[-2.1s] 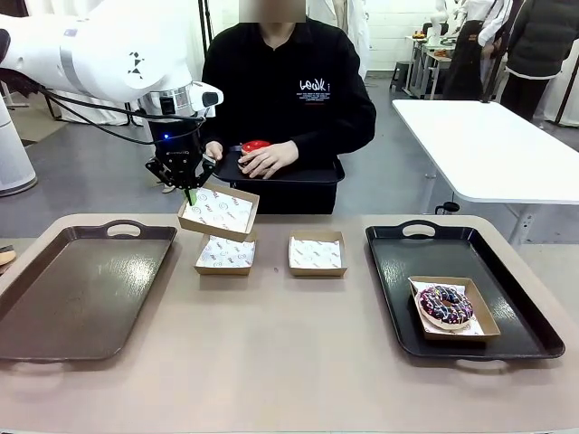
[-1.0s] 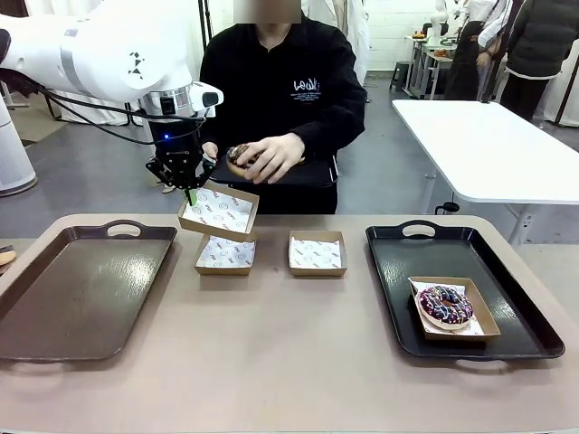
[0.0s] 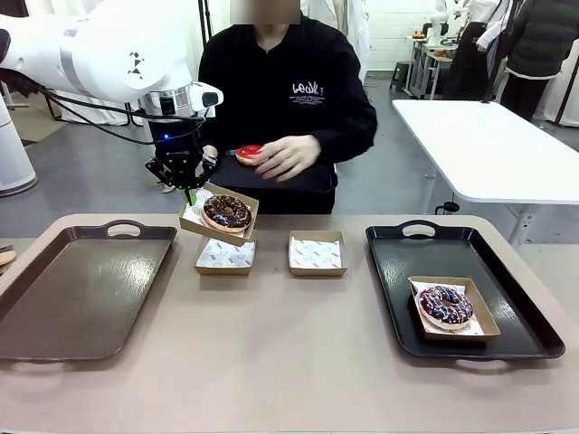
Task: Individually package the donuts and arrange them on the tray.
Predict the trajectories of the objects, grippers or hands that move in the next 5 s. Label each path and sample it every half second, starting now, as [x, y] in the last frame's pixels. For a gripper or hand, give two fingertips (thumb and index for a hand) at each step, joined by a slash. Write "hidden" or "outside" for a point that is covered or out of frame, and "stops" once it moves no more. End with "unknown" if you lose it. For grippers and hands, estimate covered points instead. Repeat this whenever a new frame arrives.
paper-lined cardboard box: [219, 214] [219, 214] [219, 214] [183, 219] [139, 224] [94, 230] [86, 242] [77, 254] [69, 266] [59, 272] [53, 289]
chocolate sprinkled donut: [226, 213] [226, 213] [226, 213] [192, 218] [149, 224] [107, 230] [98, 242] [90, 255] [81, 268] [71, 273] [62, 290]
hand on the left: [214, 157]/[207, 165] [217, 162]/[210, 170] [207, 160]/[199, 172] [205, 162]/[197, 174] [206, 165]/[198, 175] [206, 168]/[198, 176] [211, 167]/[203, 175] [216, 166]/[208, 174] [221, 165]/[214, 174] stops
hand on the right: [252, 158]/[256, 172] [339, 170]/[344, 189] [328, 173]/[334, 182] [325, 171]/[333, 180] [324, 167]/[334, 179] [323, 164]/[335, 177] [327, 162]/[340, 177] [331, 160]/[344, 176] [336, 158]/[349, 175] stops
robot's left gripper: [191, 204]/[191, 204] [191, 204]/[191, 204] [191, 204]/[191, 204] [177, 196]/[176, 196] [107, 201]/[107, 201] [64, 222]/[63, 222] [39, 253]/[39, 253] [39, 258]/[38, 258] [39, 258]/[38, 258] [30, 260]/[30, 260] [20, 279]/[19, 279]
robot's right gripper: outside outside outside outside [543, 171]/[526, 136] [451, 194]/[419, 173] [425, 219]/[391, 203] [428, 220]/[394, 203] [428, 221]/[394, 204] [413, 215]/[376, 199] [371, 201]/[329, 194]

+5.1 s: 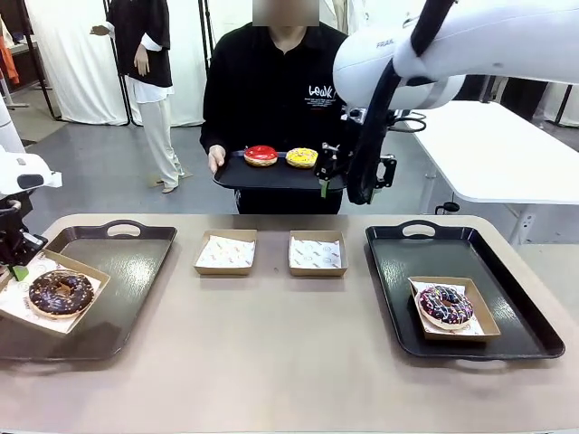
paper-lined cardboard box: [52, 293] [55, 292] [61, 291] [63, 291] [65, 290] [73, 285] [83, 284] [89, 292] [89, 297] [85, 300] [85, 303]
chocolate sprinkled donut: [61, 294] [67, 292] [74, 291] [76, 290] [79, 290] [86, 285] [96, 284] [101, 292] [101, 297] [97, 301] [96, 304]
hand on the right: [335, 157]/[348, 174] [331, 156]/[345, 173] [329, 156]/[344, 173] outside outside outside outside [322, 159]/[341, 175] stops
robot's left gripper: [20, 278]/[19, 278] [24, 279]/[23, 279] [30, 282]/[30, 282] [35, 282]/[35, 282] [35, 282]/[34, 282] [39, 276]/[38, 276] [54, 278]/[54, 278] [59, 285]/[59, 285] [61, 288]/[60, 288] [58, 290]/[57, 290] [58, 295]/[57, 295]
robot's right gripper: [367, 203]/[326, 196] [356, 223]/[319, 222] [355, 237]/[319, 236] [357, 246]/[321, 244] [357, 246]/[321, 244] [357, 245]/[321, 242] [355, 246]/[319, 245] [356, 249]/[319, 249] stops

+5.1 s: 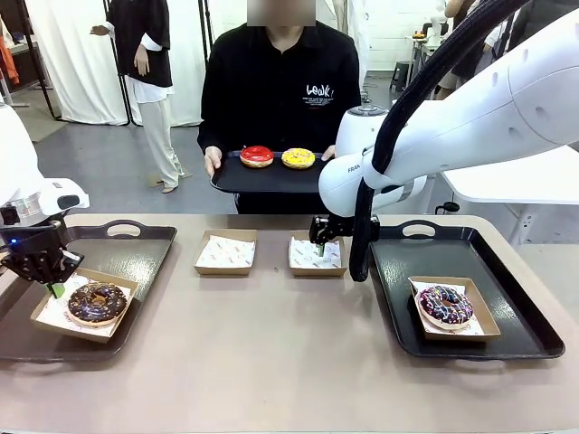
paper-lined cardboard box: [318, 254] [318, 254] [313, 254] [311, 251] [312, 228] [318, 196] [313, 186] [306, 182] stops
yellow frosted donut: [298, 158] [298, 158] [298, 157] [298, 157] [298, 155] [298, 155] [297, 156] [296, 152] [295, 131] [298, 165] [302, 181]
hand on the right: [323, 159]/[341, 175] [322, 159]/[341, 175] [322, 158]/[341, 174] [322, 157]/[341, 173] [323, 157]/[342, 172] [326, 158]/[344, 170] [303, 157]/[313, 166] [278, 150]/[280, 157] [275, 124]/[279, 132] [276, 158]/[281, 169] [289, 153]/[295, 163]
robot's left gripper: [58, 296]/[57, 296] [74, 294]/[37, 292] [73, 295]/[38, 292] [77, 290]/[29, 287] [58, 256]/[23, 277] outside outside outside stops
robot's right gripper: [359, 253]/[323, 254] [353, 256]/[326, 256] [342, 257]/[335, 257] [337, 254]/[337, 254] [344, 219]/[344, 219] [353, 191]/[353, 191] [334, 182]/[333, 182] stops

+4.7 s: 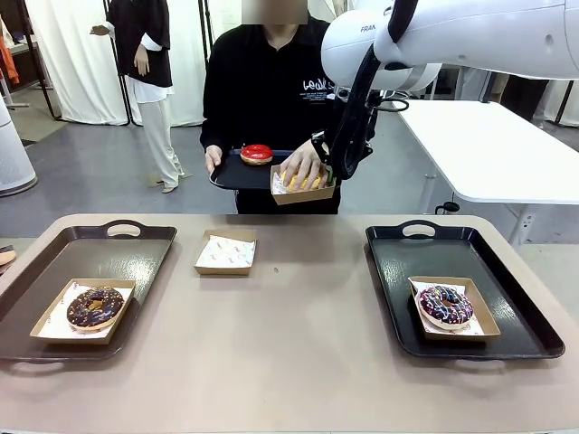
paper-lined cardboard box: [304, 183] [303, 184] [303, 184] [305, 184] [343, 183] [417, 193] [422, 212] stops
yellow frosted donut: [300, 180] [303, 182] [303, 182] [304, 181] [338, 182] [406, 194] [412, 214] stops
red glazed donut: [256, 155] [252, 156] [246, 158] [240, 161] [243, 162] [254, 159] [261, 157] stops
black serving tray: [278, 170] [273, 172] [268, 174] [263, 176] [265, 177] [276, 175] [282, 172] stops
hand on the left: [218, 164]/[211, 172] [214, 165]/[206, 174] [207, 168]/[200, 177] [201, 172]/[194, 180] [204, 172]/[196, 181] [215, 169]/[209, 178] [223, 167]/[217, 176] stops
hand on the right: [280, 172]/[285, 185] [294, 140]/[302, 147] [304, 151]/[316, 161] [311, 159]/[326, 172] [313, 160]/[330, 176] [322, 160]/[343, 179] [328, 159]/[350, 178] stops
robot's left gripper: outside outside outside outside outside [60, 189]/[32, 223] [162, 204]/[118, 220] [172, 196]/[127, 208] [172, 194]/[127, 206] [187, 197]/[142, 208] [203, 198]/[160, 201]
robot's right gripper: [332, 181]/[332, 181] [332, 181]/[332, 181] [332, 181]/[332, 181] [332, 181]/[332, 181] [368, 172]/[368, 172] [449, 187]/[449, 187] [451, 211]/[451, 211] [453, 205]/[453, 205] stops

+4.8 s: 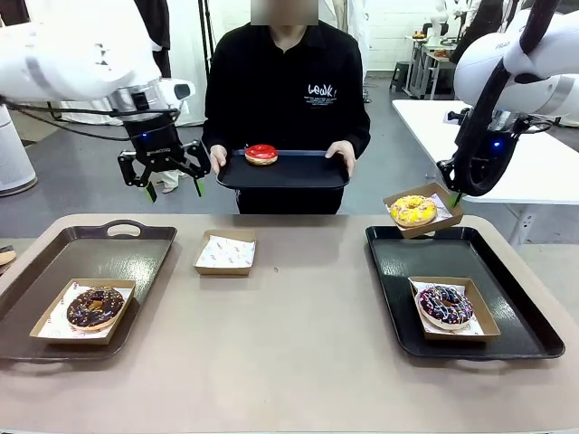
paper-lined cardboard box: [422, 210] [421, 215] [418, 229] [419, 233] [418, 233] [419, 240] [422, 245] [426, 248] [427, 249] [429, 251] [431, 254]
yellow frosted donut: [413, 211] [412, 216] [409, 230] [410, 233] [409, 234] [410, 241] [413, 245] [418, 247] [419, 248] stops
robot's left gripper: [200, 196]/[156, 202] [206, 200]/[164, 202] [207, 214]/[167, 215] [208, 221]/[168, 221] [206, 226]/[166, 226] [208, 235]/[170, 236] [211, 237]/[173, 237] [213, 240]/[175, 240] [217, 247]/[180, 248] [202, 254]/[197, 254] [201, 258]/[197, 258]
robot's right gripper: [453, 205]/[453, 205] [452, 209]/[452, 209] [447, 225]/[447, 225] [448, 229]/[448, 229] [447, 230]/[447, 230] [446, 235]/[445, 235] [452, 243]/[452, 243] [456, 245]/[456, 245] [457, 245]/[456, 245] [477, 245]/[442, 241] [473, 246]/[444, 244]

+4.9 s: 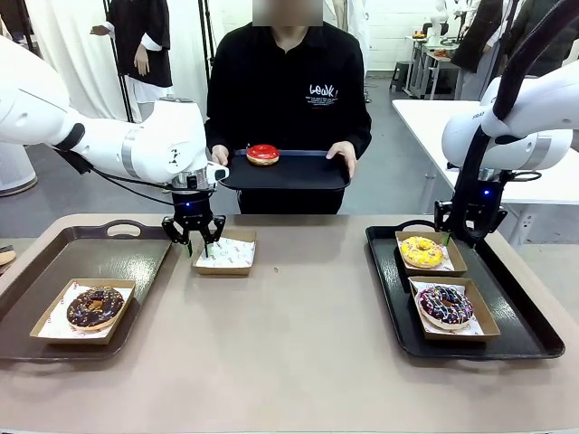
paper-lined cardboard box: [226, 252] [224, 252] [231, 246] [245, 224] [260, 197] stops
red glazed donut: [263, 155] [263, 155] [263, 154] [263, 152] [261, 152] [262, 151] [261, 152] [261, 150] [262, 174] [263, 191] [266, 194]
black serving tray: [285, 170] [285, 170] [284, 169] [284, 169] [282, 168] [283, 167] [282, 167] [282, 169] [279, 171] [276, 173] [272, 175]
hand on the left: [226, 165]/[220, 173] [226, 165]/[220, 173] [226, 164]/[220, 172] outside outside outside outside outside outside outside [214, 165]/[207, 174]
hand on the right: [327, 157]/[351, 176] [327, 157]/[351, 176] [327, 157]/[351, 176] [327, 157]/[350, 175] [327, 158]/[349, 176] [278, 139]/[280, 147] [248, 145]/[252, 155] [248, 145]/[252, 154] [250, 164]/[251, 178] [274, 173]/[279, 191] [331, 165]/[351, 185]
robot's left gripper: [200, 257]/[199, 257] [200, 257]/[199, 257] [203, 251]/[203, 251] [218, 224]/[217, 224] [231, 200]/[230, 200] [235, 195]/[234, 195] stops
robot's right gripper: [471, 247]/[446, 245] [479, 244]/[439, 239] [479, 231]/[443, 221] [541, 234]/[530, 206] [572, 258]/[568, 221] outside stops

